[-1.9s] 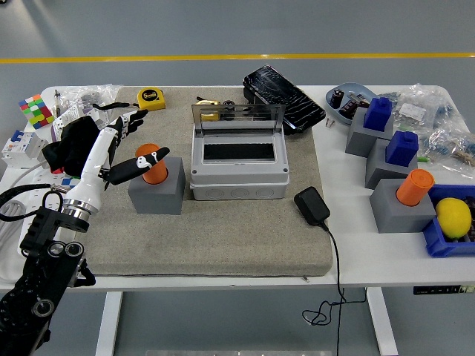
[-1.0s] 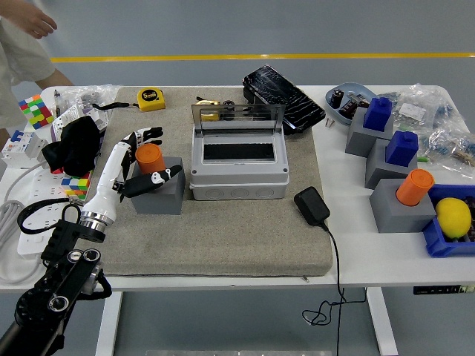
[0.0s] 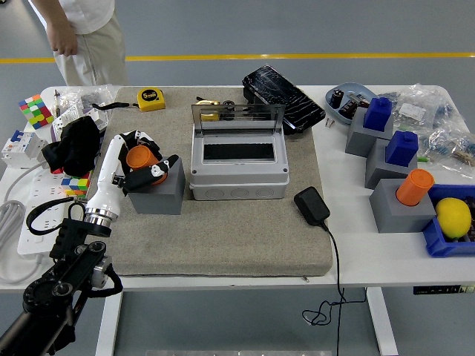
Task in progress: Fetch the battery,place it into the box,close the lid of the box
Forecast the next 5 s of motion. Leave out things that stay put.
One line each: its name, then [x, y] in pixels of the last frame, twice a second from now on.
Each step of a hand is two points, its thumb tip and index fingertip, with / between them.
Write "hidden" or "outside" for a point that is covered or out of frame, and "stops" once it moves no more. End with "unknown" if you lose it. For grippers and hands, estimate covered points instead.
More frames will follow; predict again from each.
orange cylindrical battery: [147, 165] [161, 156] [227, 142] [245, 145] [230, 150] [216, 151] [213, 151] [213, 151] [213, 151] [218, 149] [232, 151]
white and black robot hand: [177, 156]/[159, 151] [192, 145]/[178, 149] [260, 150]/[249, 130] [268, 159]/[269, 133] [261, 169]/[268, 127] [272, 173]/[281, 123] [287, 166]/[284, 111] [226, 163]/[220, 122] [213, 179]/[206, 142] [226, 185]/[219, 150] [249, 188]/[242, 151]
human hand on the left: [76, 46]/[74, 54] [76, 44]/[73, 53] outside outside outside outside [94, 54]/[94, 65] [110, 44]/[112, 54] [100, 49]/[102, 60] stops

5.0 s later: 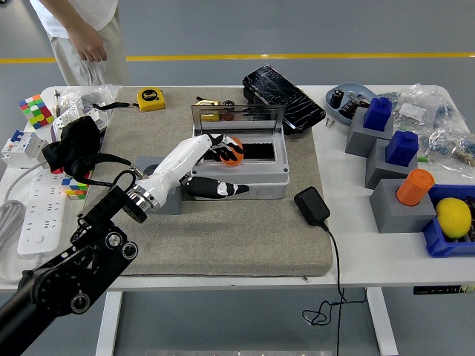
orange cylindrical battery: [232, 151] [232, 151] [235, 152] [244, 153] [251, 155] [252, 158] stops
transparent box lid: [238, 119] [238, 119] [238, 119] [238, 119] [238, 119] [238, 119] [238, 119] [238, 121] [240, 134] [239, 144] [238, 147]
white and black robot hand: [249, 188]/[242, 151] [235, 182]/[228, 149] [239, 181]/[232, 148] [267, 186]/[261, 151] [283, 185]/[278, 150] [277, 160]/[271, 123] [255, 130]/[250, 85] [266, 148]/[259, 101] [276, 177]/[274, 131] [281, 186]/[279, 140] [255, 147]/[245, 97]
human hand on the left: [102, 49]/[105, 61] [103, 48]/[106, 60] [103, 49]/[106, 60] [103, 49]/[106, 60] [110, 44]/[113, 55] [103, 29]/[107, 41] [18, 22]/[17, 31] [7, 10]/[4, 18] [16, 21]/[18, 29] [26, 12]/[26, 22] outside
human hand on the right: outside outside outside outside outside outside outside [148, 42]/[160, 52] [188, 88]/[206, 98] [112, 71]/[119, 85] outside

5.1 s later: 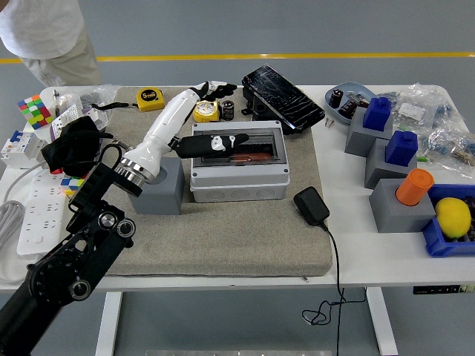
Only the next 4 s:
white and black robot hand: [248, 137]/[236, 87] [179, 110]/[157, 67] [133, 102]/[109, 64] [129, 103]/[103, 63] [136, 113]/[113, 74] [141, 120]/[119, 81] [143, 120]/[121, 82] [146, 119]/[124, 81] [148, 119]/[125, 81]

